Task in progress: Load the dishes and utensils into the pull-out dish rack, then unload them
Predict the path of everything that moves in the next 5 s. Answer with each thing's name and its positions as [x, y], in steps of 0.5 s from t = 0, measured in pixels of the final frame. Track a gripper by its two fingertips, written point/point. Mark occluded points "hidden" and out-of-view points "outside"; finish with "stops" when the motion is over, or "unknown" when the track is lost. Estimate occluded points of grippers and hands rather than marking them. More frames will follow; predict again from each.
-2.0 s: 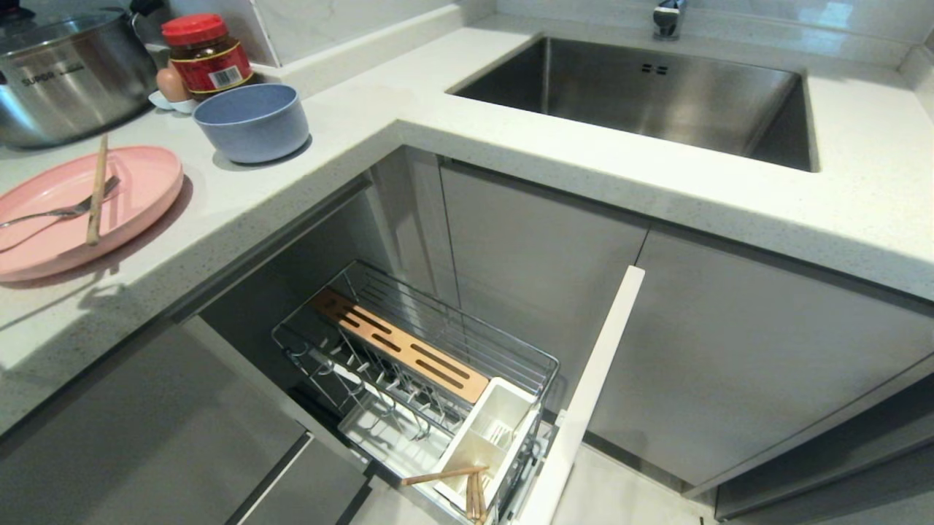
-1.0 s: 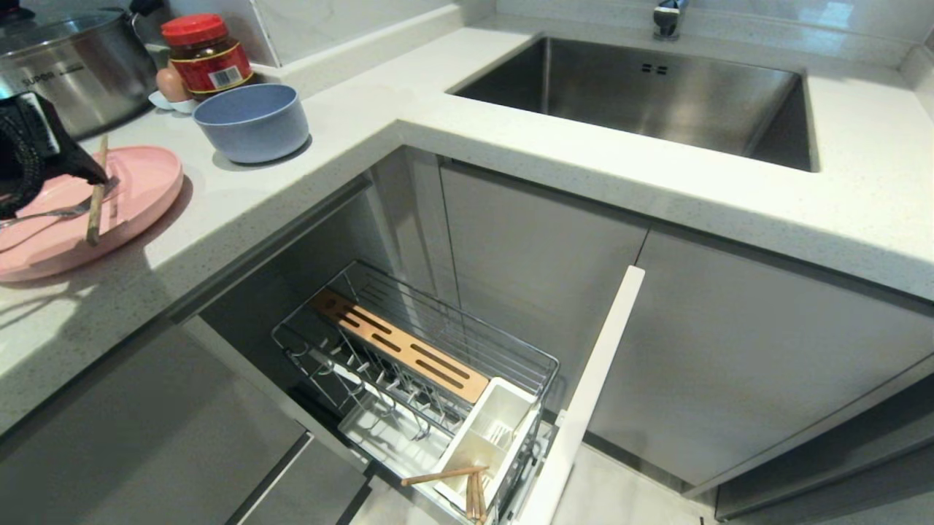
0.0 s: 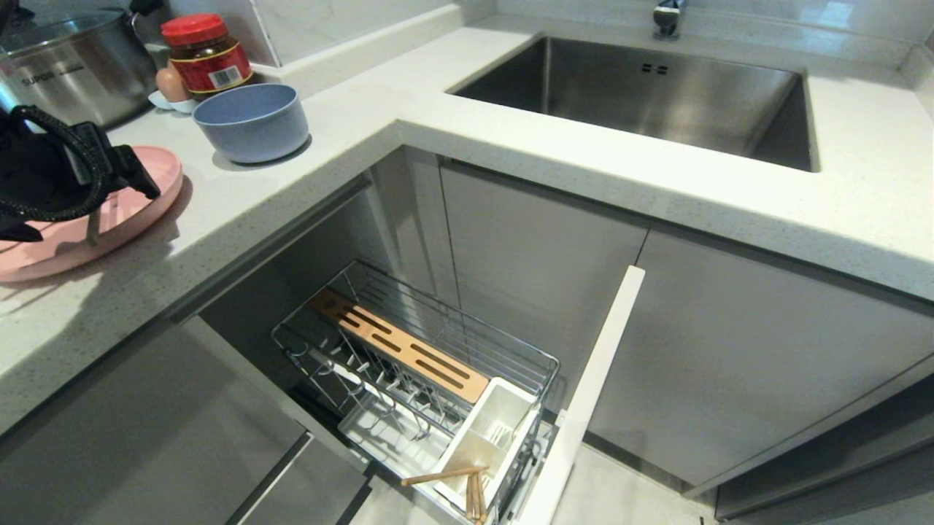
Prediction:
wooden chopstick: [98, 188] [99, 188] [103, 188] [98, 187] [93, 180] [82, 135] [147, 128] [248, 256] [276, 357] [285, 418] [300, 449]
robot's left gripper: [25, 227]/[150, 191] [33, 230]/[159, 194] [48, 229]/[162, 197] [104, 211]/[111, 209] [101, 206]/[108, 204] [79, 150]/[86, 148] [170, 147]/[177, 145] [266, 278]/[272, 279] [271, 377]/[276, 380] [262, 449]/[264, 455] [267, 497]/[268, 504]

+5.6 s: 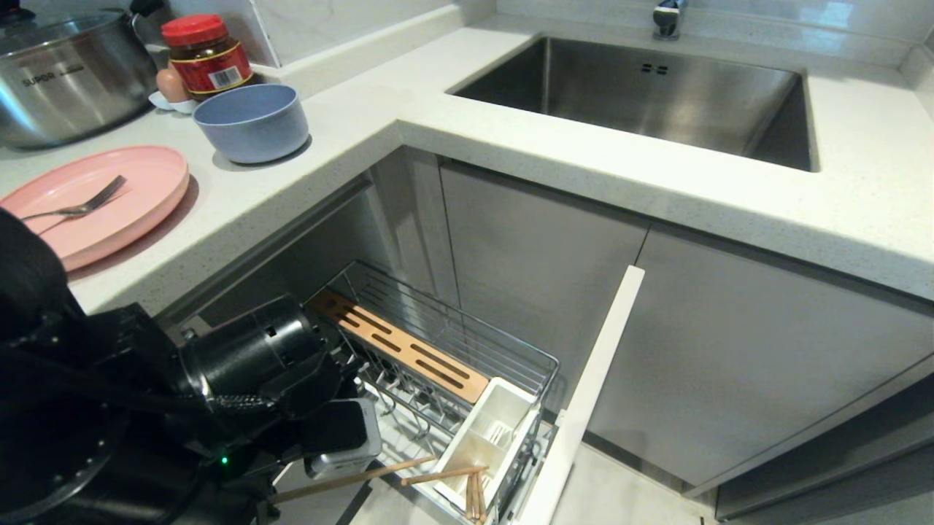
wooden chopstick: [317, 486] [346, 475] [374, 465] [400, 457] [422, 454] [439, 455] [446, 459] [451, 465] stops
robot's left gripper: [273, 500]/[273, 507] [323, 481]/[323, 488] [355, 465]/[356, 471] [380, 462]/[381, 468] [402, 454]/[402, 459] [418, 453]/[419, 458] [428, 453]/[429, 457] [426, 430]/[434, 477] [426, 412]/[440, 483] [422, 382]/[439, 456] [423, 400]/[424, 403]

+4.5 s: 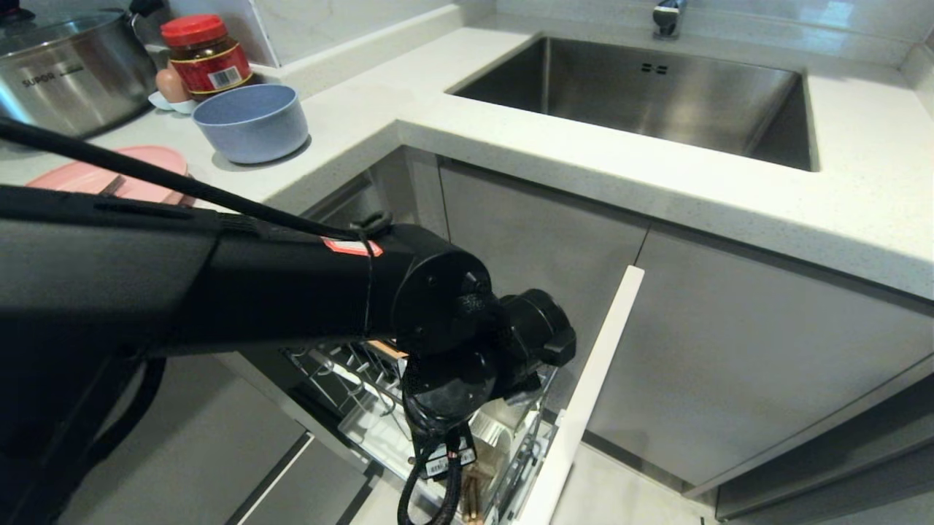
robot's left gripper: [422, 382]/[440, 460] [423, 400]/[426, 404] [403, 332]/[404, 333] [275, 148]/[277, 148] outside outside outside outside outside outside outside/[60, 228]

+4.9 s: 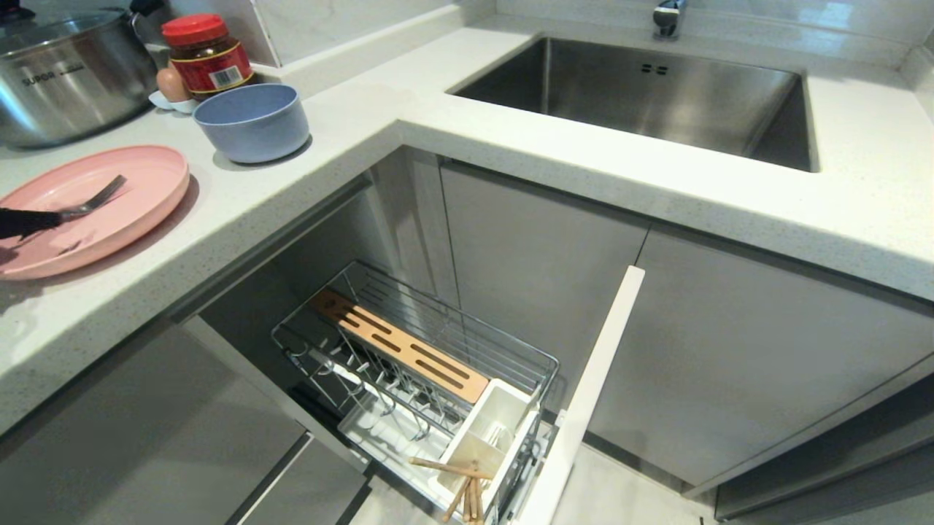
metal fork: [53, 213] [53, 213] [53, 213] [52, 213] [47, 216] [35, 199] [19, 170] [8, 138] [93, 163] [196, 261] [272, 316]
robot's left gripper: outside/[56, 226] outside/[69, 233] outside/[72, 237] [6, 220]/[64, 234] [32, 225]/[34, 226] [28, 220]/[31, 220] outside [24, 103]/[26, 101] [151, 144]/[152, 142] [279, 248]/[280, 247] [340, 303]/[342, 302]

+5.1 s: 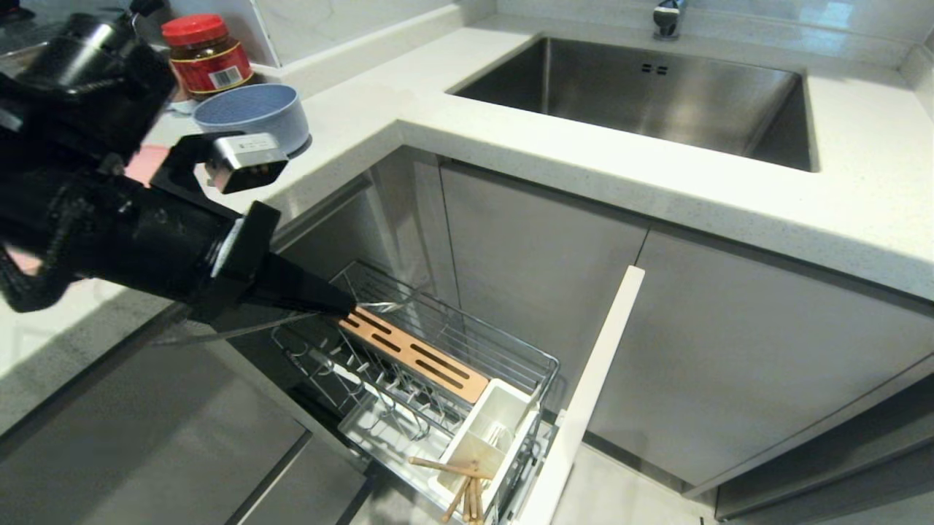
metal fork: [282, 321] [368, 337] [402, 367] [434, 390] [447, 402] [454, 411] [457, 414] [459, 416] [461, 420] [465, 426] [469, 429]
robot's left gripper: [349, 306]/[351, 305] [416, 326]/[418, 326] [439, 368]/[442, 368] [461, 388]/[463, 388] [471, 402]/[474, 401] [478, 413]/[480, 412] [487, 413]/[489, 413] [488, 415]/[490, 415] [487, 416]/[490, 416] [473, 413]/[508, 412] [459, 405]/[517, 403]

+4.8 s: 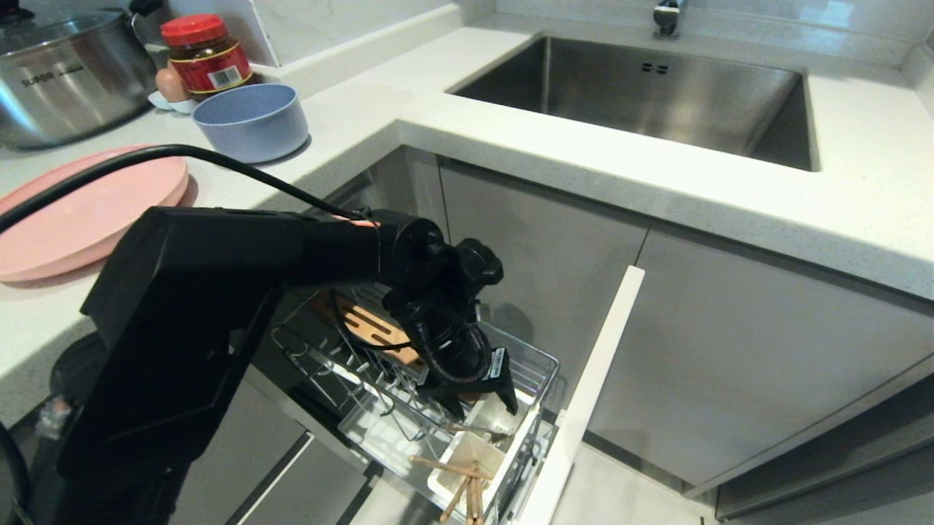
robot's left gripper: [465, 412]/[515, 410] [445, 389]/[506, 388] [451, 347]/[452, 347] [400, 285]/[402, 285] [294, 182]/[295, 182] [159, 81]/[160, 80] [112, 23]/[113, 22] [177, 60]/[183, 59] [194, 73]/[248, 61] [234, 92]/[300, 80] [258, 110]/[327, 100]

